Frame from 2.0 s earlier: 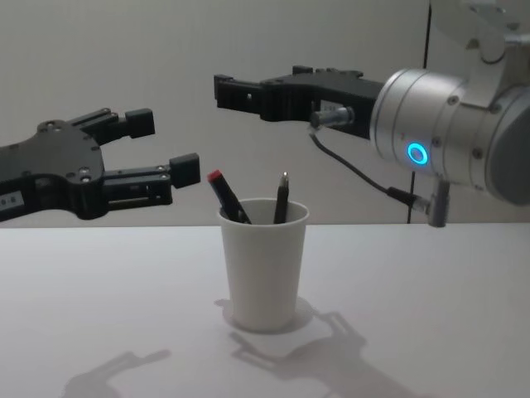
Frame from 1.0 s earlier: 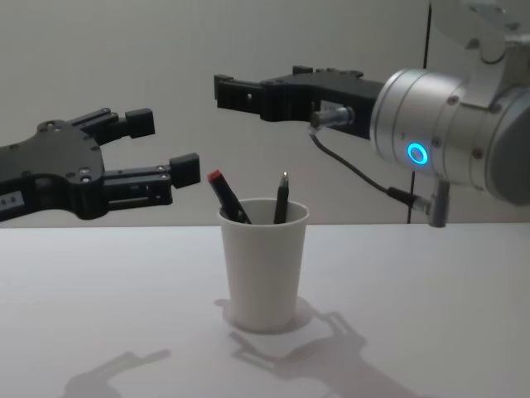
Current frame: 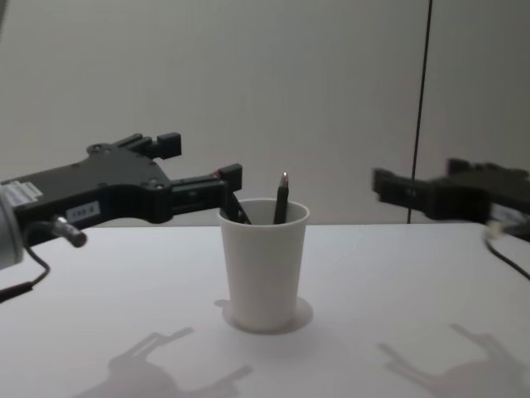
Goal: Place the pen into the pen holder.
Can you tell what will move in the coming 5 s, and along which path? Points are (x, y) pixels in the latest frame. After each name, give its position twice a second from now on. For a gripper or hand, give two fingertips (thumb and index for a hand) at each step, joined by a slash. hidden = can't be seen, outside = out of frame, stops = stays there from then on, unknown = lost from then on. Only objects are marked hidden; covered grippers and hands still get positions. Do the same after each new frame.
left gripper: (177, 145)/(238, 177) (187, 159)/(255, 187) (191, 170)/(264, 195) (191, 173)/(265, 198) stops
right gripper: (376, 181)/(450, 169) (448, 215)/(523, 202) (456, 218)/(528, 206) stops

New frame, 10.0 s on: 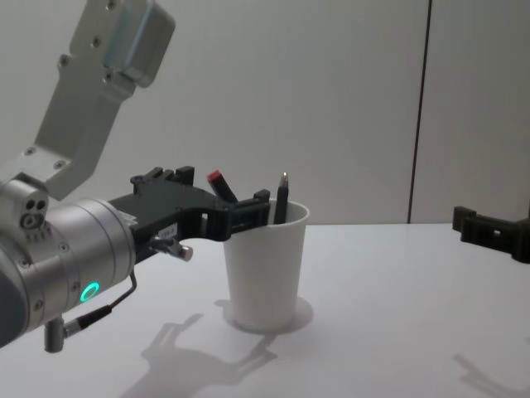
black marker with red ends: (249, 242) (249, 242) (269, 65) (415, 297) (409, 348) (405, 349) stops
black pen with silver tip: (277, 245) (277, 245) (259, 246) (259, 246) (261, 246) (233, 264) (160, 309) (105, 345) (128, 349) (150, 354) (165, 357)
human hand: outside (223, 172)/(228, 162) (258, 6)/(276, 4) (375, 243)/(395, 238) (350, 247)/(365, 249) (288, 191)/(297, 194) (195, 246)/(209, 246) (126, 284)/(140, 280) (150, 251)/(155, 242) (175, 217)/(170, 204) (185, 204)/(177, 190)

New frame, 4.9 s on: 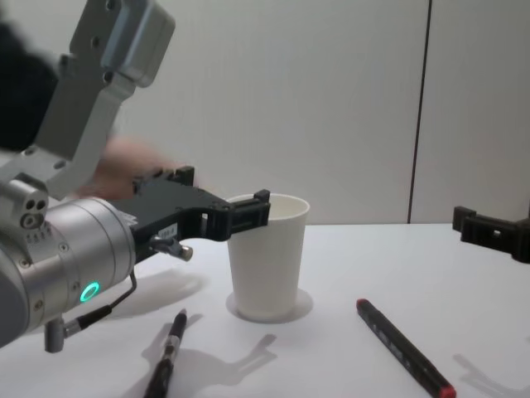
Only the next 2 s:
black pen with silver tip: (168, 357) (152, 355) (142, 354) stops
human hand: (195, 190)/(182, 174) (144, 259)/(155, 255) (114, 300)/(139, 304) outside outside

